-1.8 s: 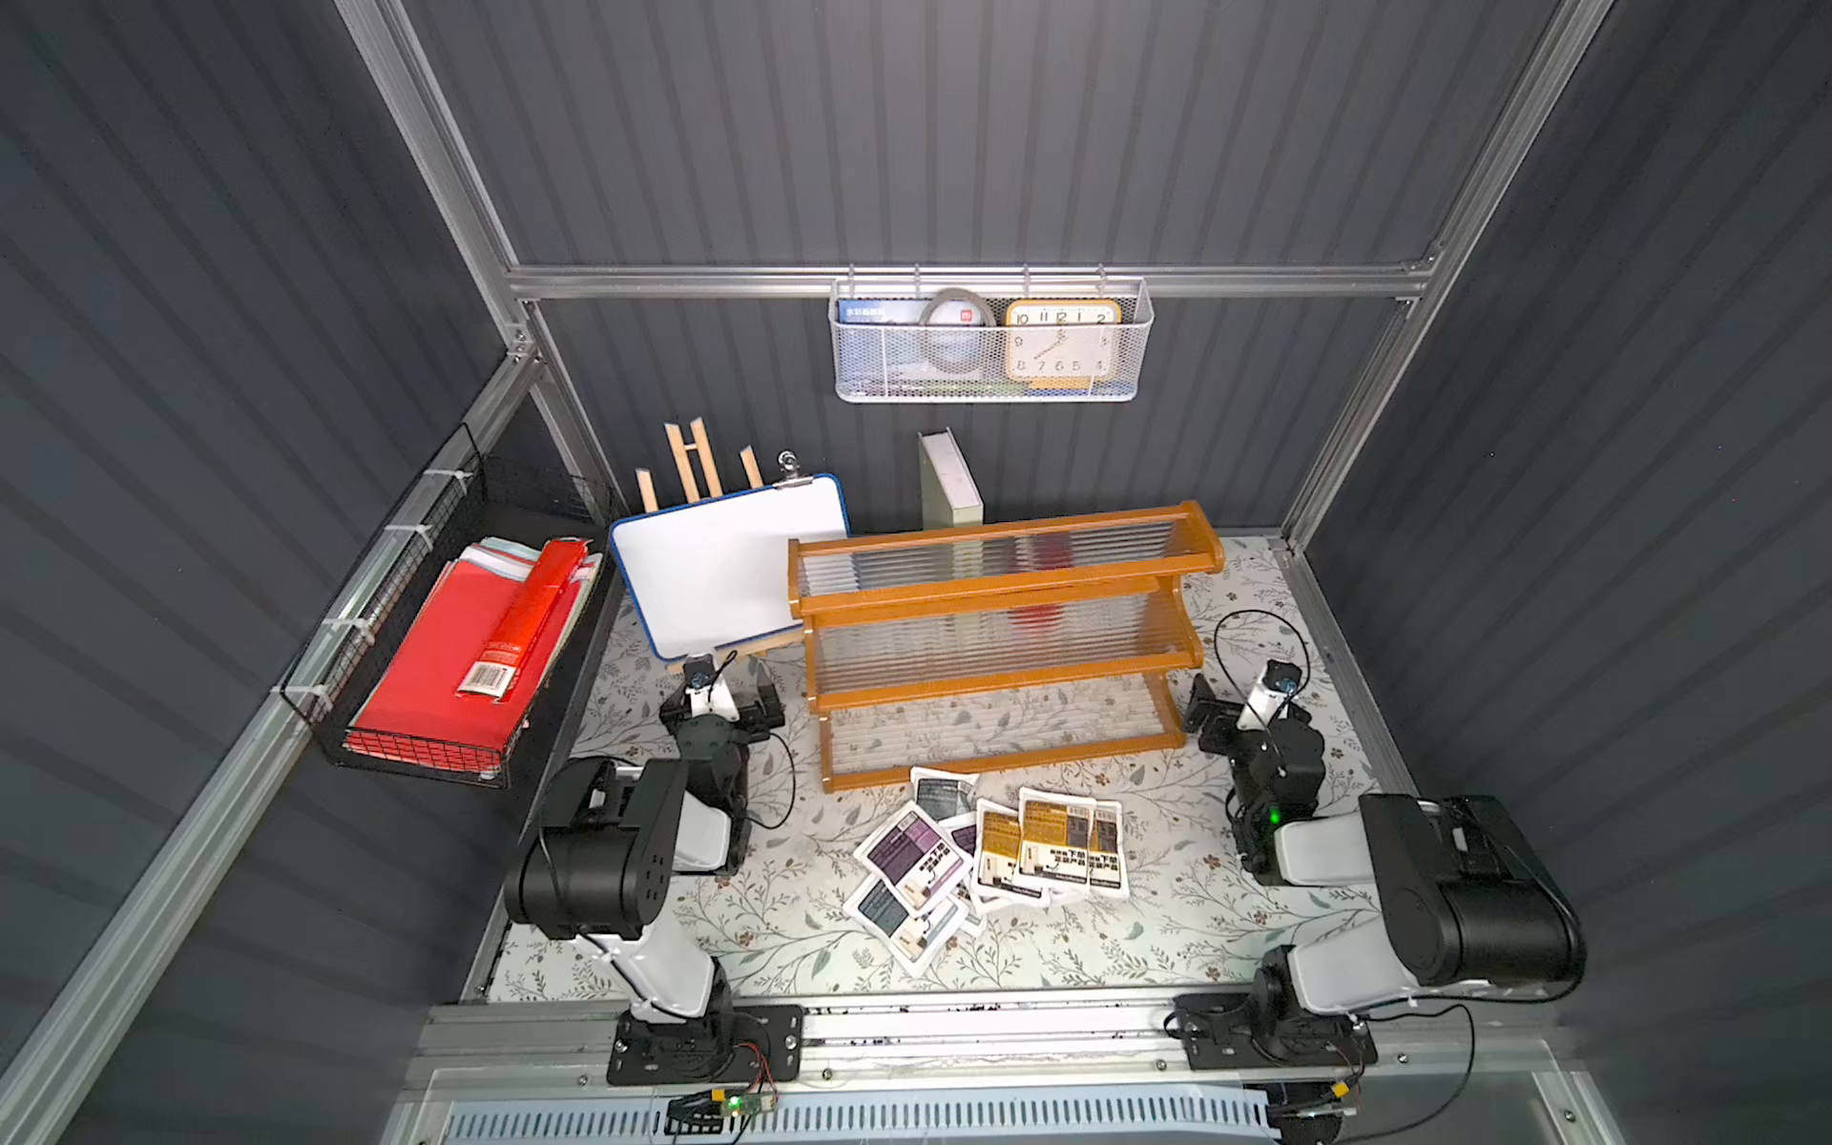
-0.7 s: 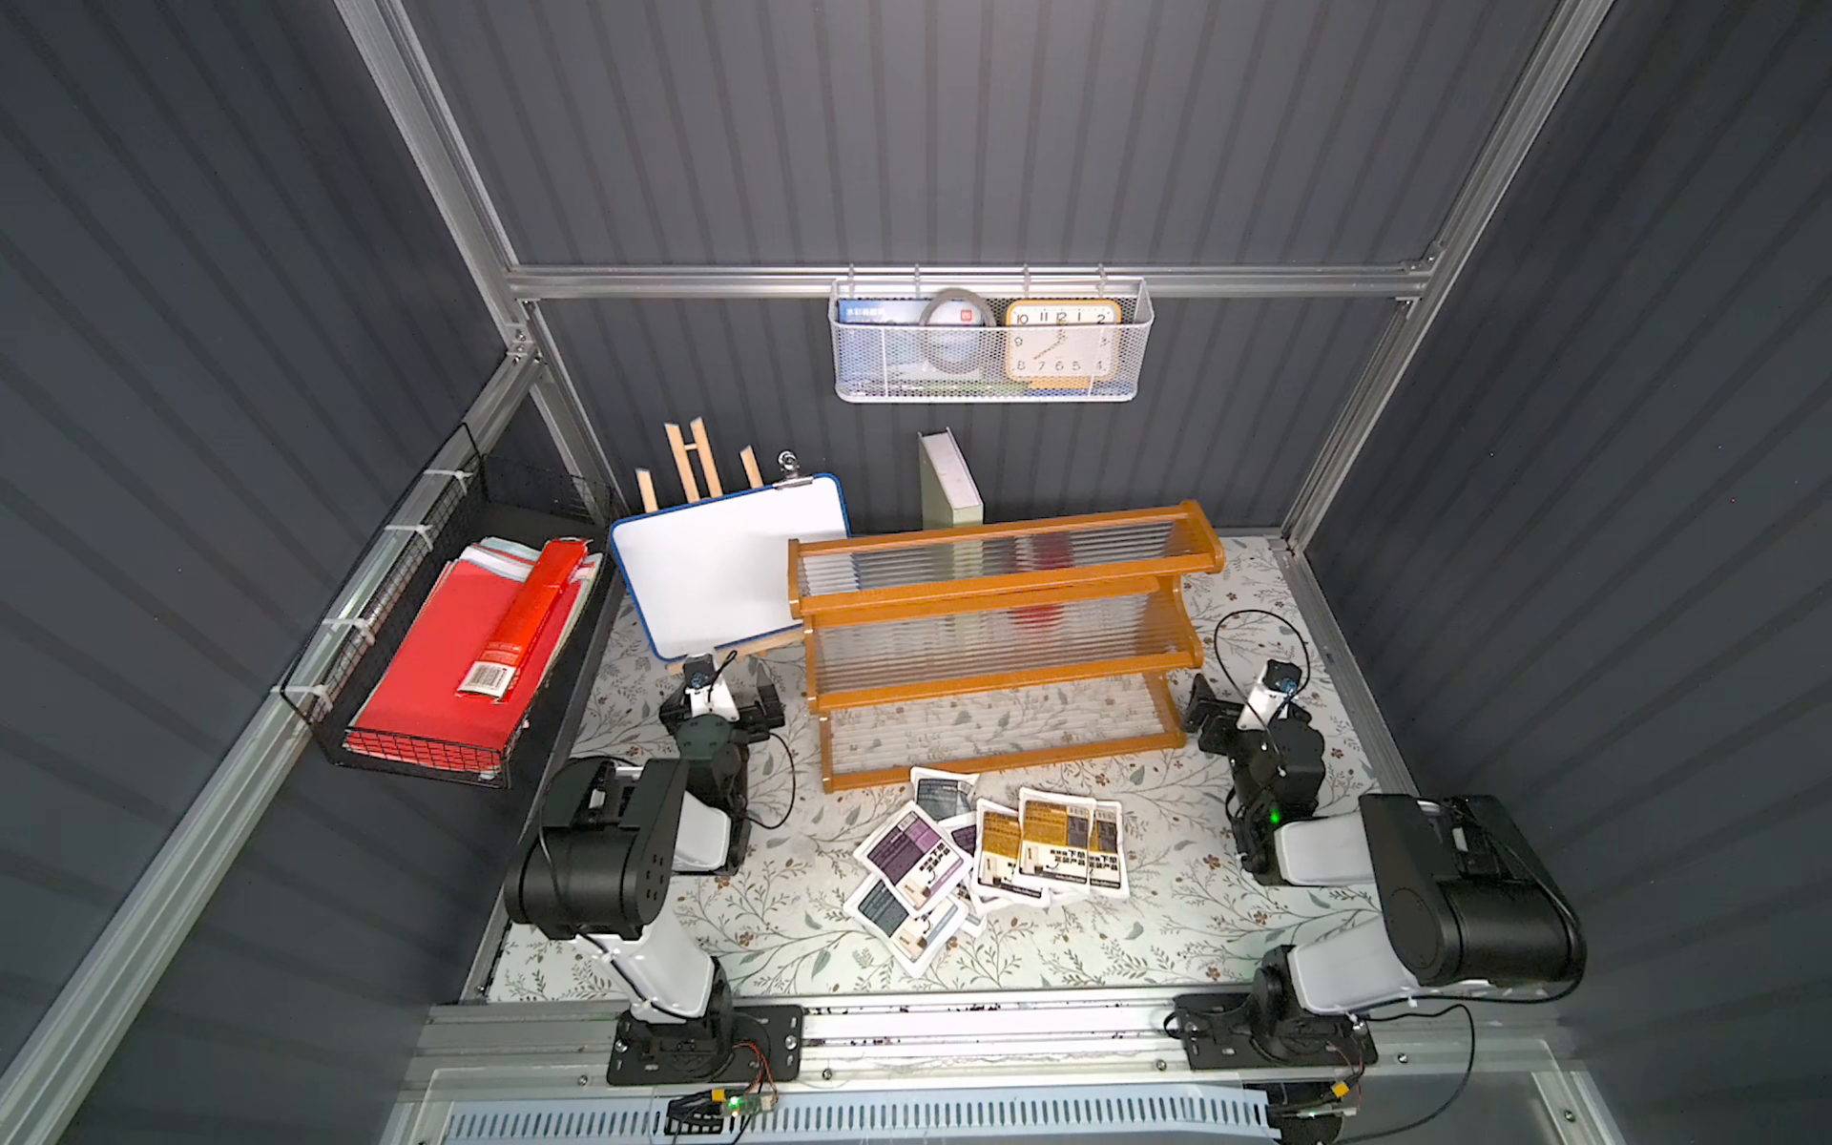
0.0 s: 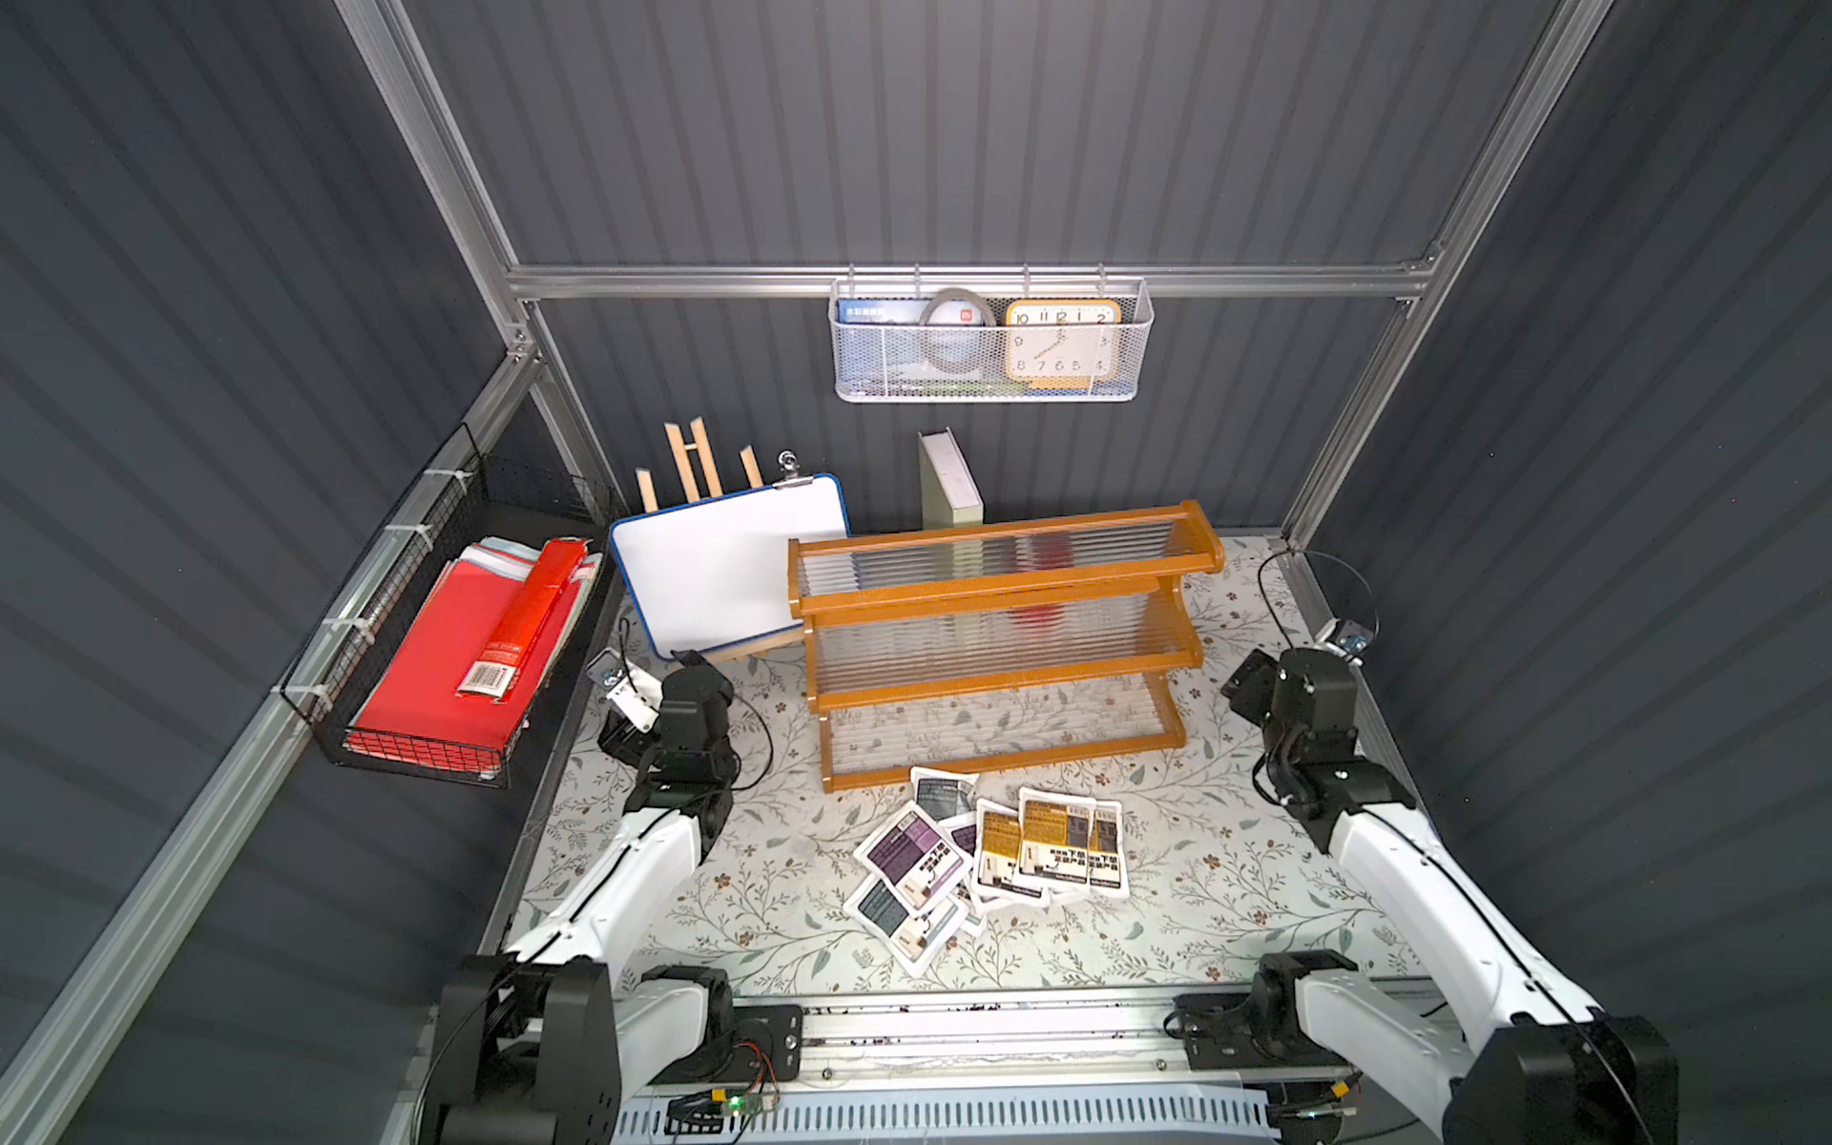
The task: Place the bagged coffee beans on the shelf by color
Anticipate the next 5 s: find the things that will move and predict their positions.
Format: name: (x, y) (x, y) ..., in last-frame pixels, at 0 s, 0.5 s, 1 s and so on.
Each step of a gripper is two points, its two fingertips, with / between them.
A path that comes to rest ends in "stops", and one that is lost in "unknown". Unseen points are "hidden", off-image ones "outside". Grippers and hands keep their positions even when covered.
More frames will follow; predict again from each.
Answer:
yellow coffee bag: (1056, 839) (1056, 839) (1056, 839) (1056, 839) (1059, 830) (1061, 822) (1053, 738) (1029, 604) (943, 542) (873, 526) (866, 544)
robot's left gripper: (617, 712)/(676, 656) (679, 768)/(732, 712) (855, 768)/(908, 756) (973, 802)/(1028, 822) (993, 802)/(1033, 820) (992, 791)/(1041, 814) (997, 657)/(1059, 679) (975, 571)/(1040, 592) (841, 547)/(915, 521) (773, 568)/(844, 522) (772, 576)/(842, 529)
robot's right gripper: (1251, 657)/(1308, 690) (1196, 728)/(1248, 761) (1091, 837)/(1124, 859) (1075, 843)/(1106, 861) (1068, 843)/(1090, 855) (1072, 842)/(1074, 843) (1084, 755)/(1085, 754) (1051, 625)/(1052, 625) (964, 539)/(965, 539) (884, 544)/(886, 544) (874, 556)/(876, 556)

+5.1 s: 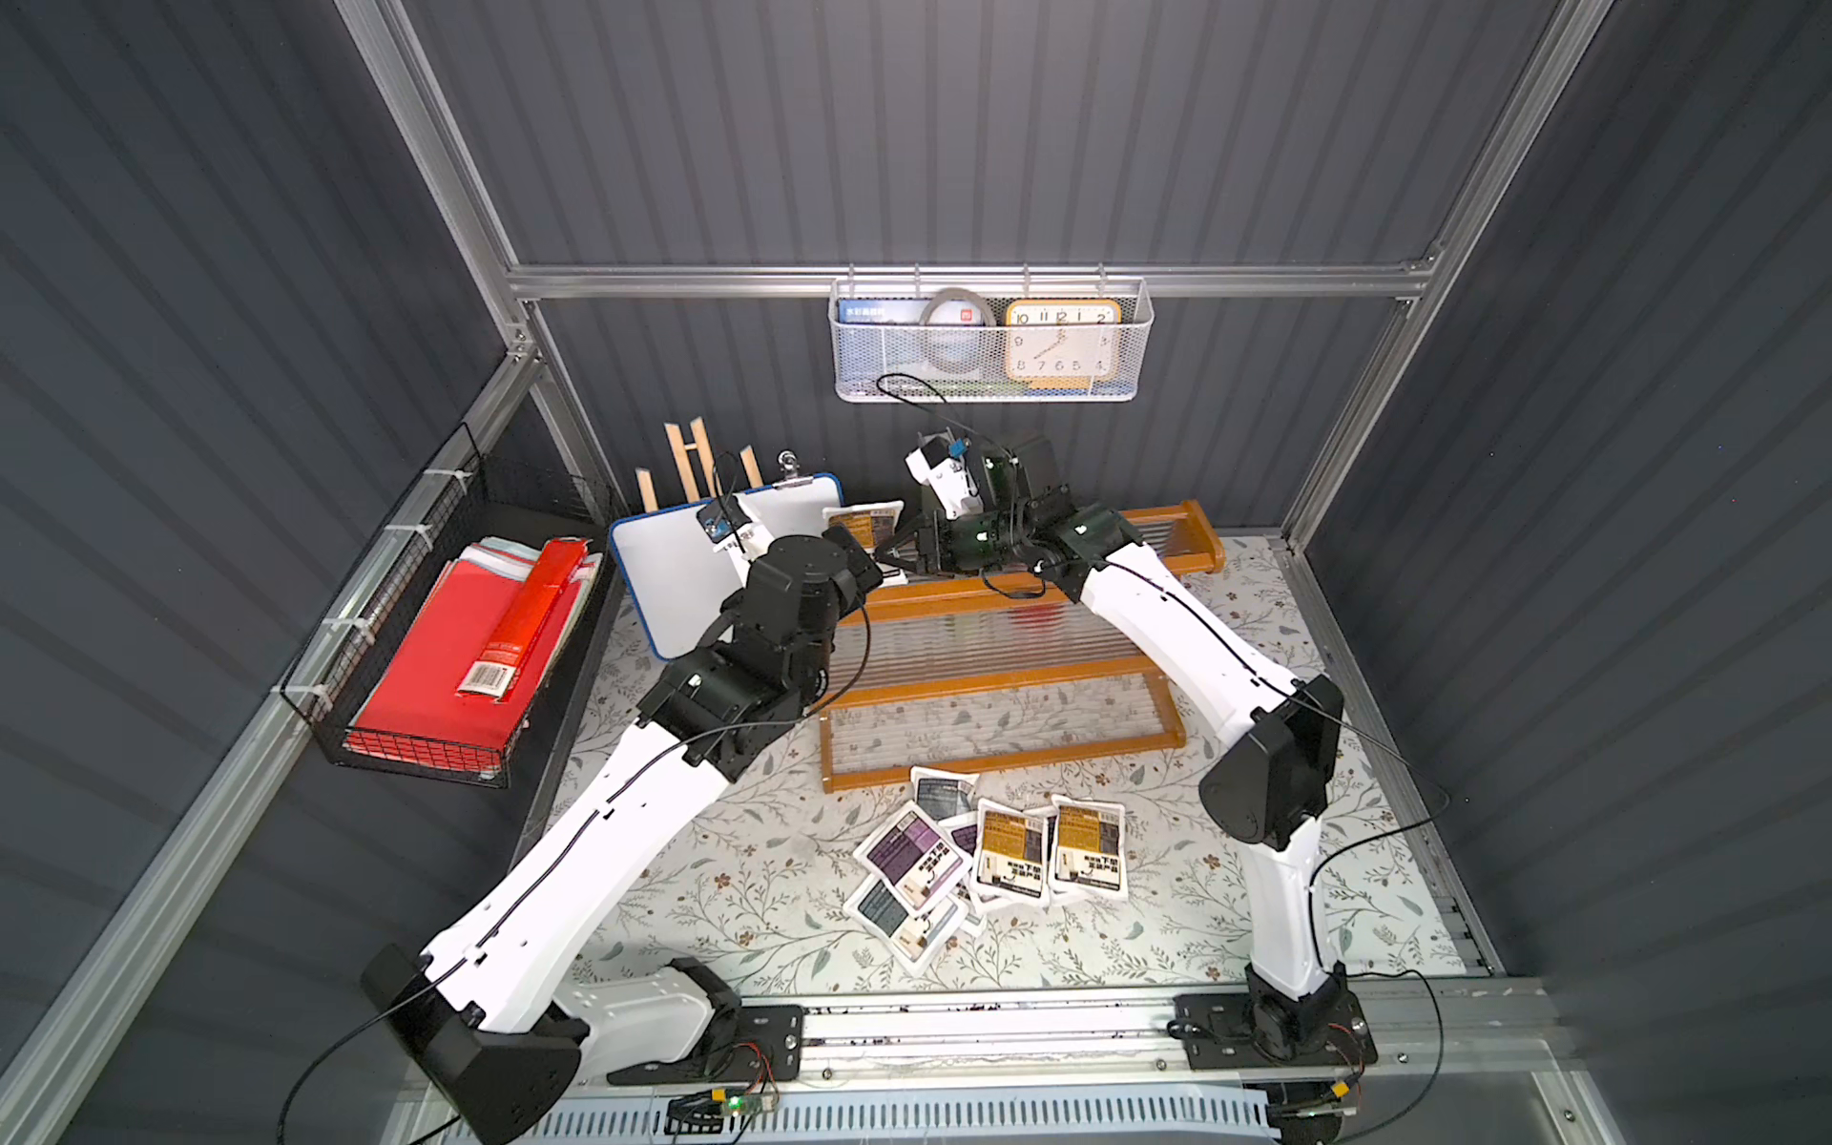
yellow coffee bag: (1011, 853) (1011, 853) (1011, 853) (1011, 853) (1011, 853) (1011, 853) (1015, 853) (1018, 851) (1021, 848) (1036, 758) (1019, 583)
robot's left gripper: (773, 577)/(844, 530) (773, 578)/(843, 531) (774, 578)/(845, 531) (775, 592)/(849, 548) (826, 713)/(896, 692) (943, 757)/(1002, 770) (975, 803)/(1010, 818) (984, 819)/(1000, 827) (987, 820)/(998, 826) (942, 746)/(995, 753) (894, 730)/(944, 725)
robot's right gripper: (874, 557)/(876, 557) (873, 563)/(875, 563) (870, 559)/(900, 560) (987, 589)/(1038, 580) (1068, 726)/(1116, 726) (1046, 854)/(1069, 858) (1045, 896)/(1066, 900) (1033, 877)/(1050, 879) (1035, 857)/(1037, 858) (1052, 785)/(1054, 785) (1046, 589)/(1049, 588)

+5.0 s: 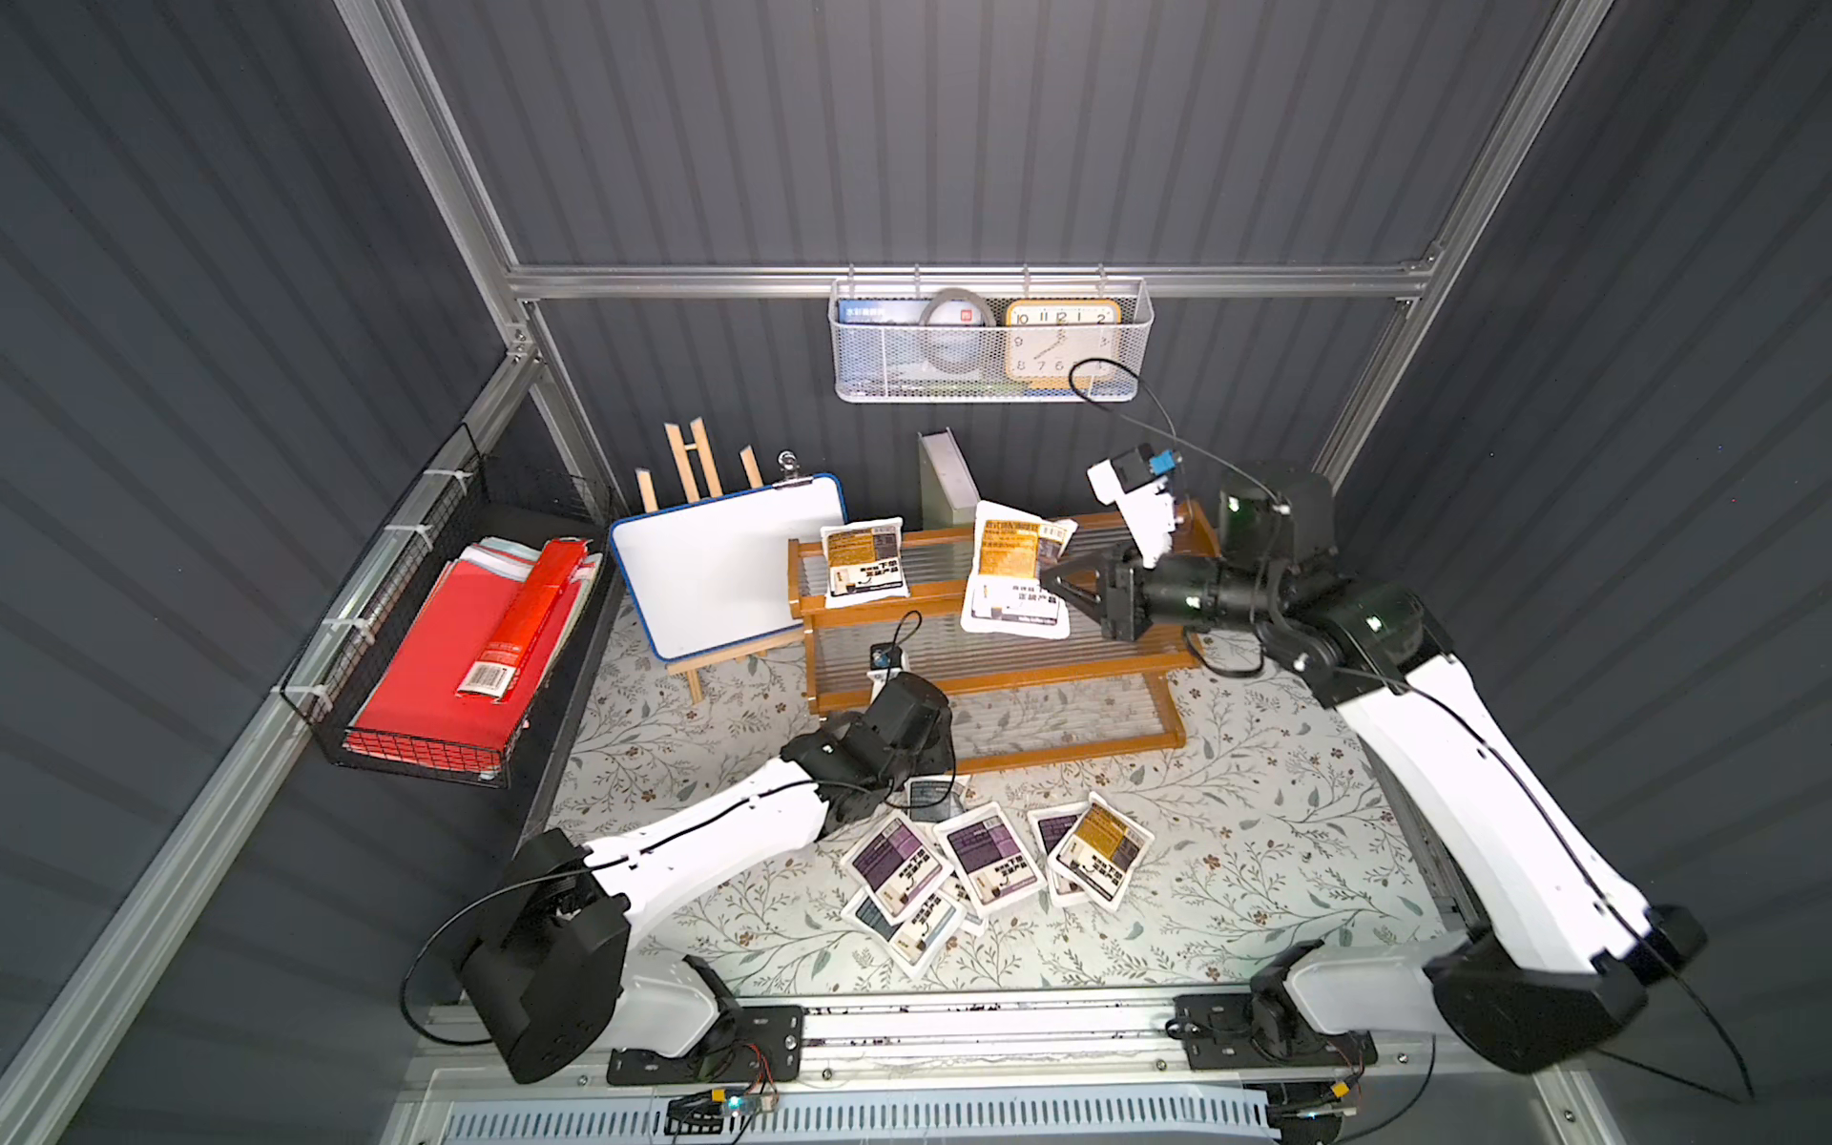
yellow coffee bag: (1016, 570) (999, 547) (986, 536) stops
robot's left gripper: (894, 731)/(944, 726) (886, 742)/(936, 738) (885, 742)/(934, 738) (883, 739)/(933, 735) (883, 737)/(935, 732) (934, 756)/(989, 767) (1003, 788)/(1051, 819) (1042, 805)/(1083, 842) (1026, 793)/(1069, 833) (1027, 774)/(1072, 810) (1052, 797)/(1092, 836)
robot's right gripper: (1042, 578)/(1044, 577) (1016, 517)/(1018, 517) (1004, 541)/(1005, 540) (998, 551)/(1014, 546) (1039, 552)/(1071, 538) (1121, 701)/(1154, 709) (1120, 806)/(1159, 825) (1108, 870)/(1142, 891) (1101, 860)/(1132, 876) (1120, 850)/(1154, 867) (1122, 872)/(1157, 892)

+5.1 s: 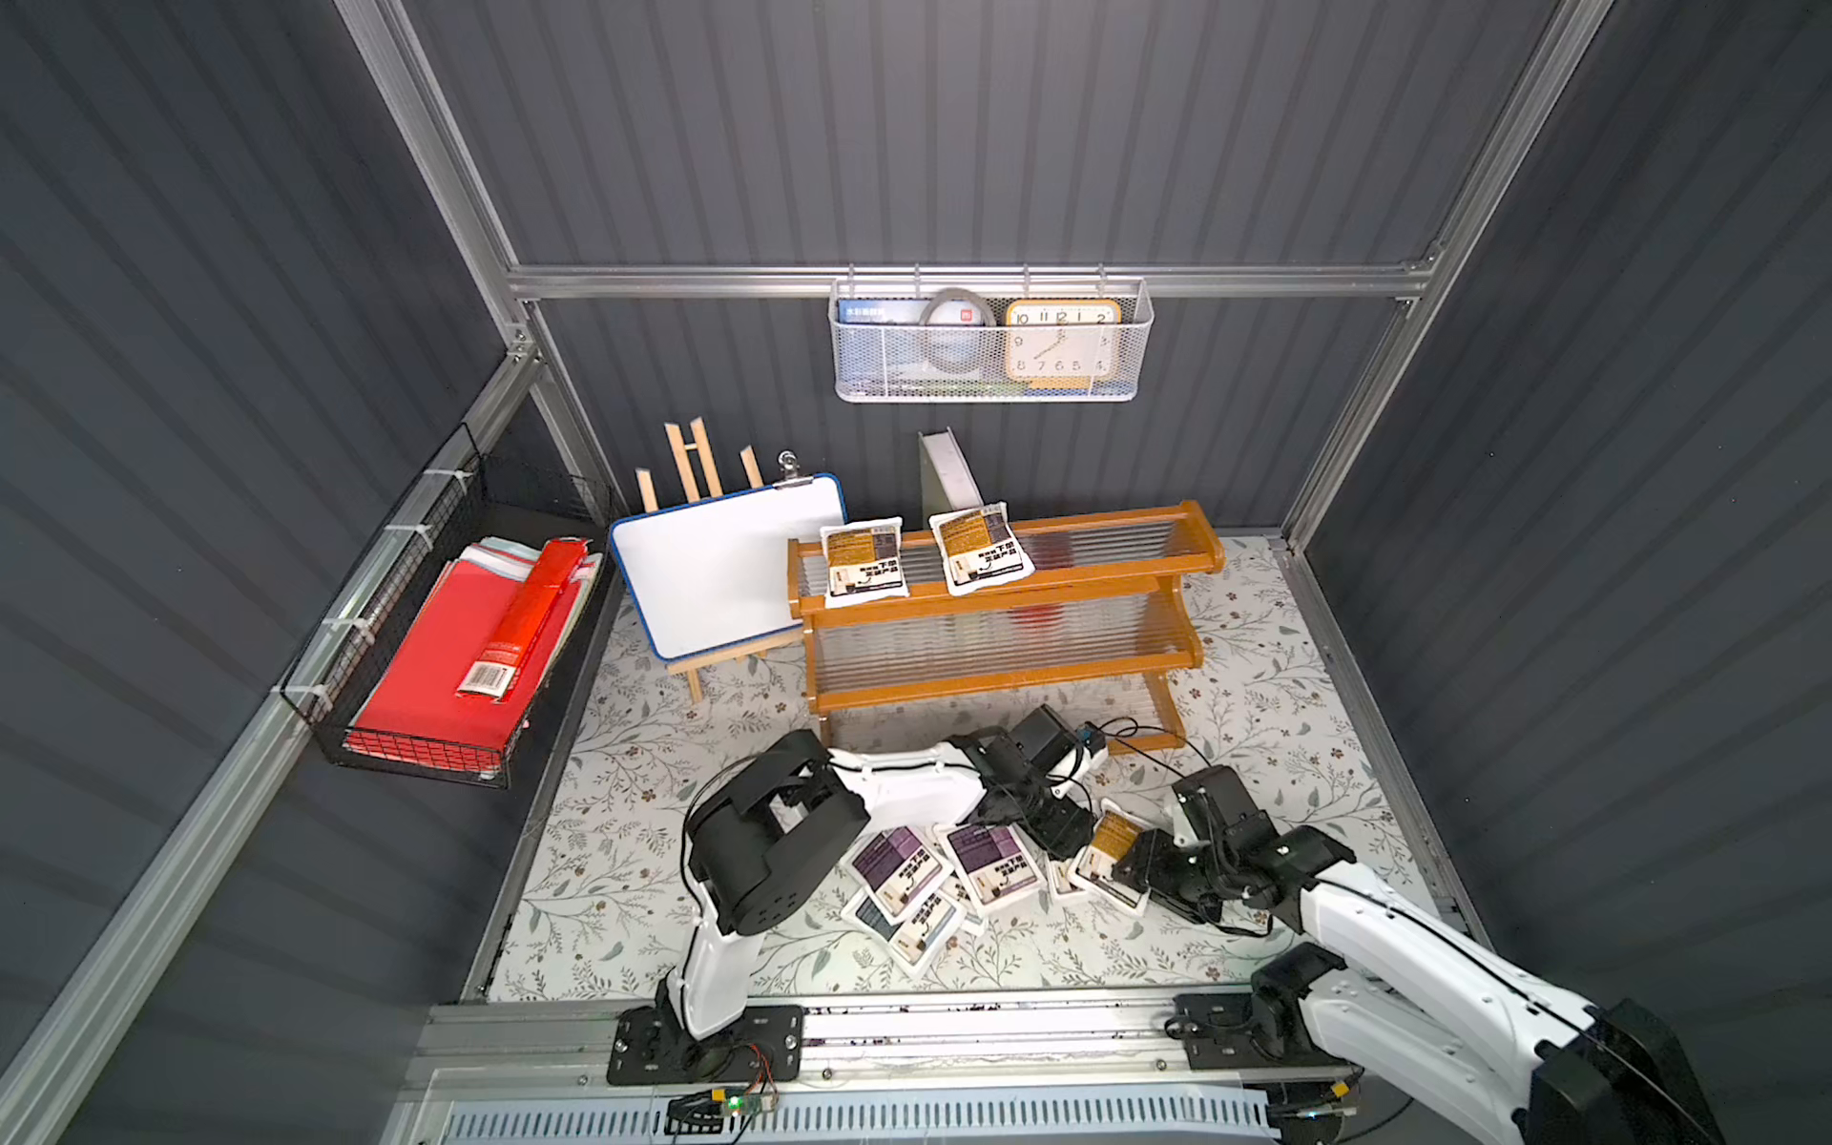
yellow coffee bag: (1116, 853) (1119, 842) (1128, 753) (1107, 586) (1096, 547) stops
robot's left gripper: (1051, 804)/(1091, 841) (1060, 801)/(1094, 836) (1008, 738)/(1056, 763) (962, 702)/(1015, 711) (929, 702)/(984, 702) (917, 707)/(972, 706) (916, 710)/(971, 709) (916, 712)/(972, 712) (943, 761)/(997, 778) (1000, 796)/(1049, 826) (1001, 797)/(1051, 826)
robot's right gripper: (1115, 873)/(1149, 892) (1129, 852)/(1132, 854) (1134, 759)/(1136, 760) (1110, 594)/(1113, 593) (1131, 526)/(1133, 526) (1106, 535)/(1107, 536) (1106, 541)/(1126, 541) (1152, 519)/(1188, 515) (1136, 713)/(1164, 720) (1085, 875)/(1102, 882) (1077, 886)/(1092, 892)

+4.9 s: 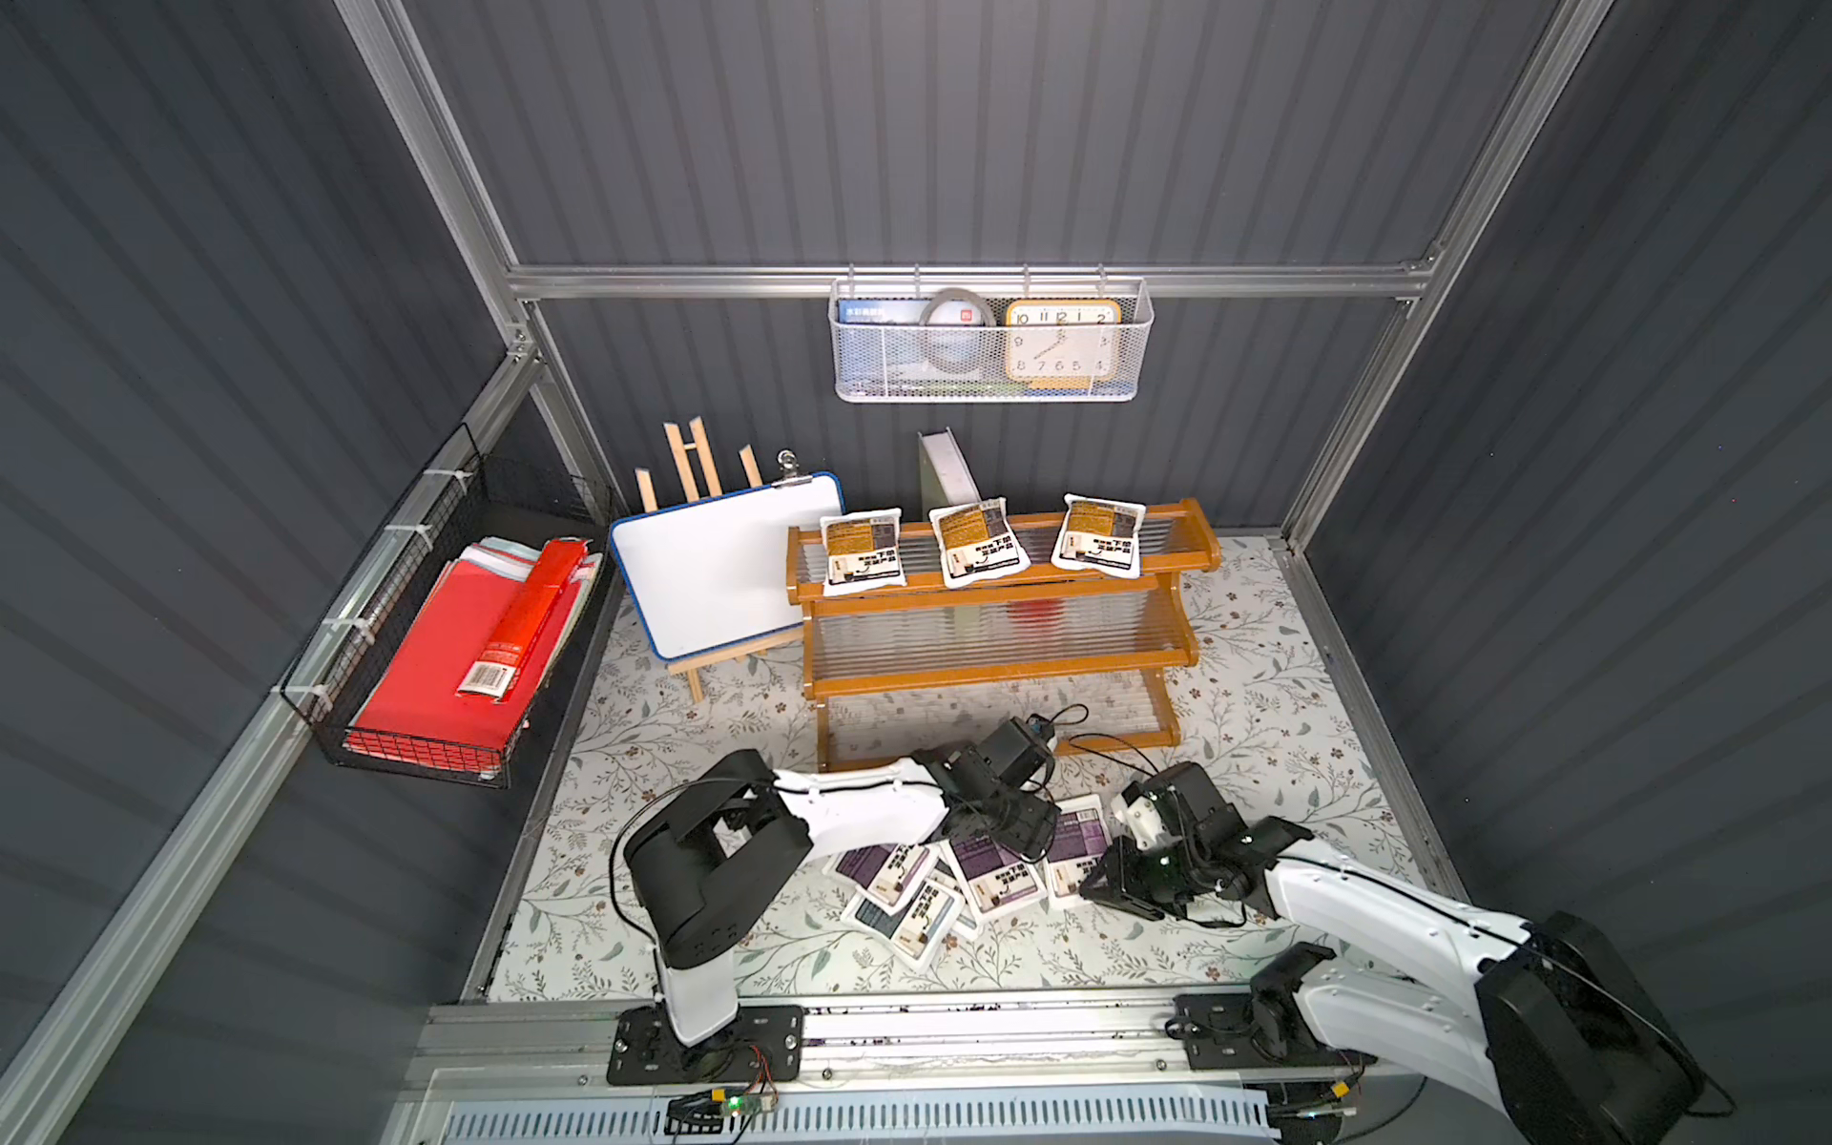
purple coffee bag: (1073, 850) (1060, 829) (1057, 822) (1067, 814) (1068, 805) (1066, 802) (1059, 792) (1059, 737) (1059, 699) (1059, 681) (1057, 671)
robot's left gripper: (1003, 799)/(1051, 828) (1000, 797)/(1050, 824) (993, 804)/(1039, 825) (1020, 799)/(1058, 817) (1045, 815)/(1048, 817) (1043, 812)/(1045, 813) (1034, 800)/(1036, 801) (1029, 746)/(1030, 747) (1038, 712)/(1039, 713) (1035, 701)/(1037, 701) (1033, 692)/(1035, 692)
robot's right gripper: (1082, 891)/(1099, 898) (1062, 870)/(1077, 876) (1058, 862)/(1072, 868) (1060, 857)/(1074, 863) (1057, 848)/(1071, 853) (1063, 830)/(1084, 836) (1103, 803)/(1132, 813) (1099, 767)/(1122, 773) (1083, 745)/(1107, 749) (1078, 729)/(1099, 733) (1066, 724)/(1085, 728)

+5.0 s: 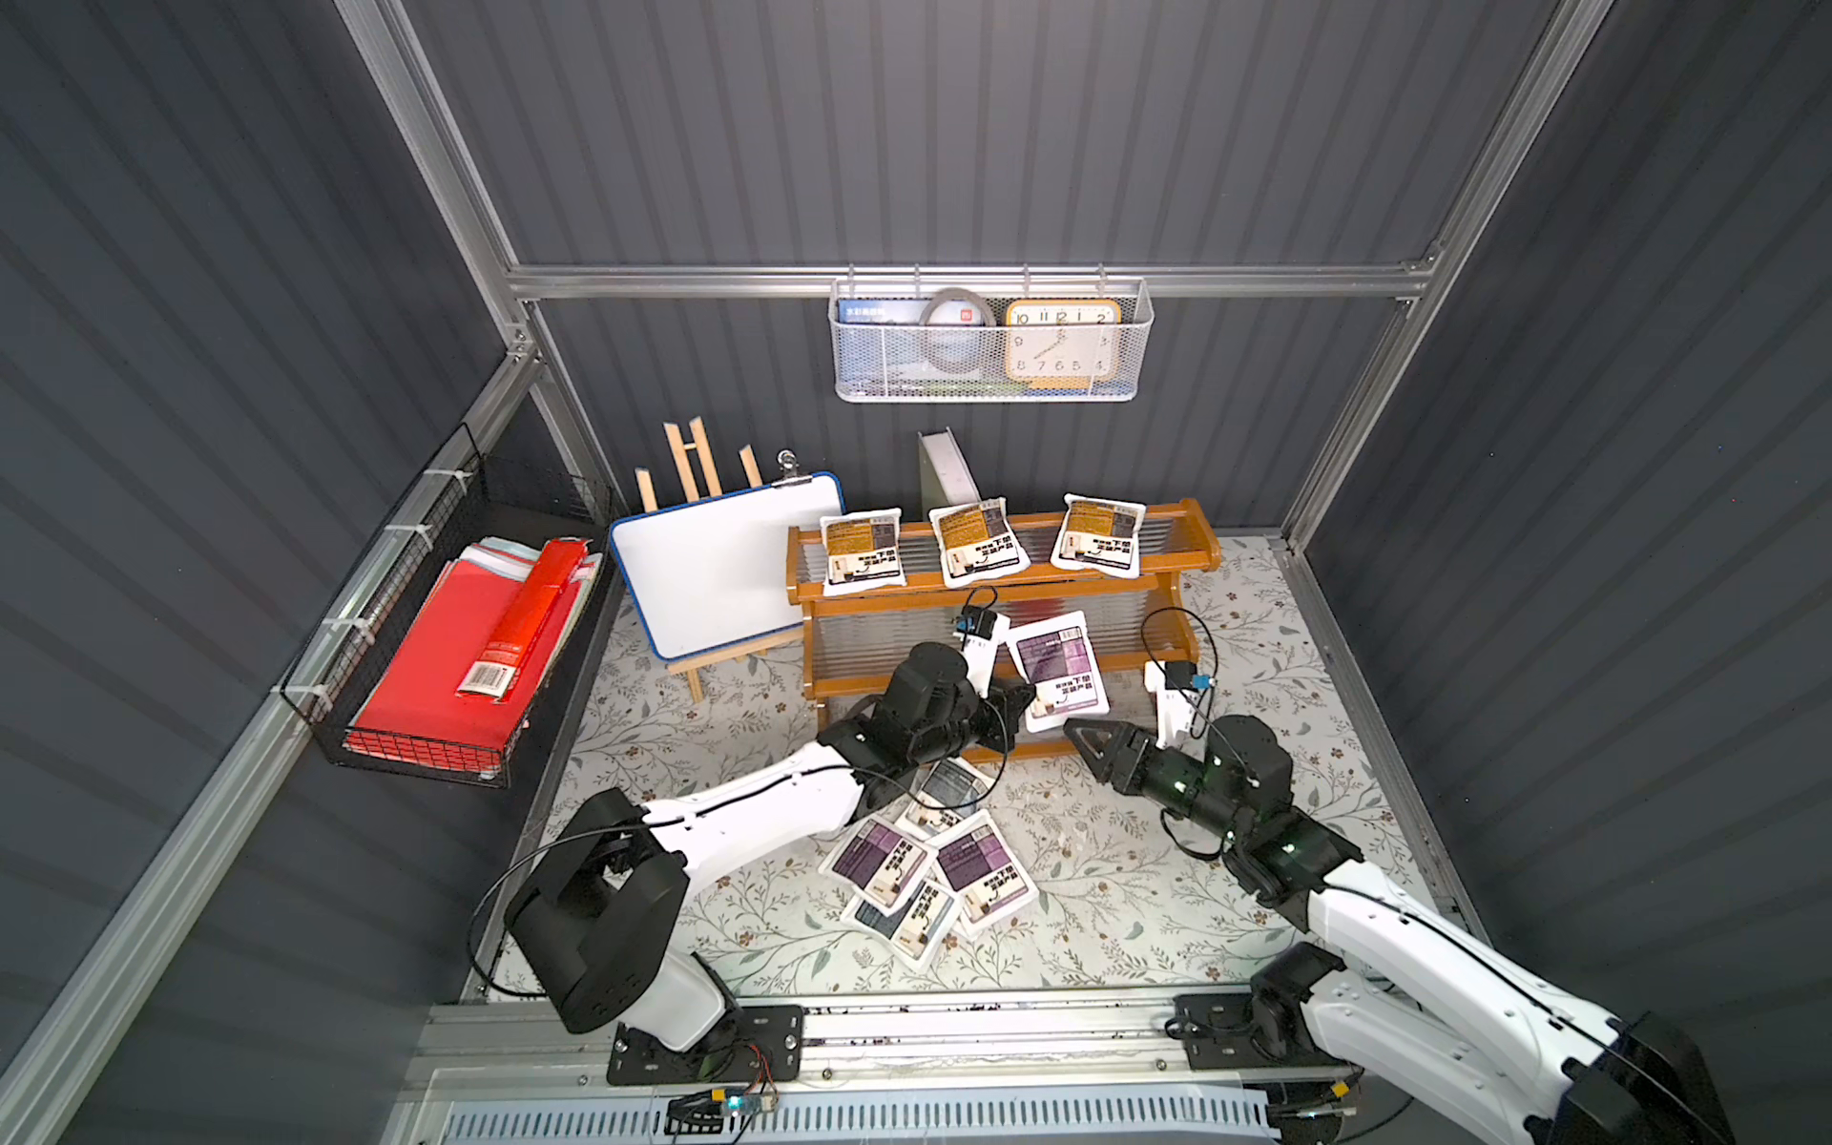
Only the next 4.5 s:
purple coffee bag: (1056, 670) (1062, 670) (1065, 655) (1087, 625) stops
robot's left gripper: (1034, 691)/(1035, 691) (1040, 692)/(1041, 692) (1035, 678)/(1041, 680) (962, 641)/(981, 640) (928, 647)/(949, 643) (917, 665)/(946, 661) (915, 718)/(946, 718) (967, 815)/(979, 819) (969, 847)/(975, 850) (961, 834)/(972, 838)
robot's right gripper: (1067, 724)/(1086, 727) (1060, 712)/(1077, 717) (1072, 692)/(1075, 693) (1098, 646)/(1100, 648) (1089, 640)/(1092, 643) (1100, 633)/(1125, 654) (1096, 719)/(1120, 730) (1048, 881)/(1074, 884) (1025, 886)/(1045, 887) (1013, 873)/(1014, 873)

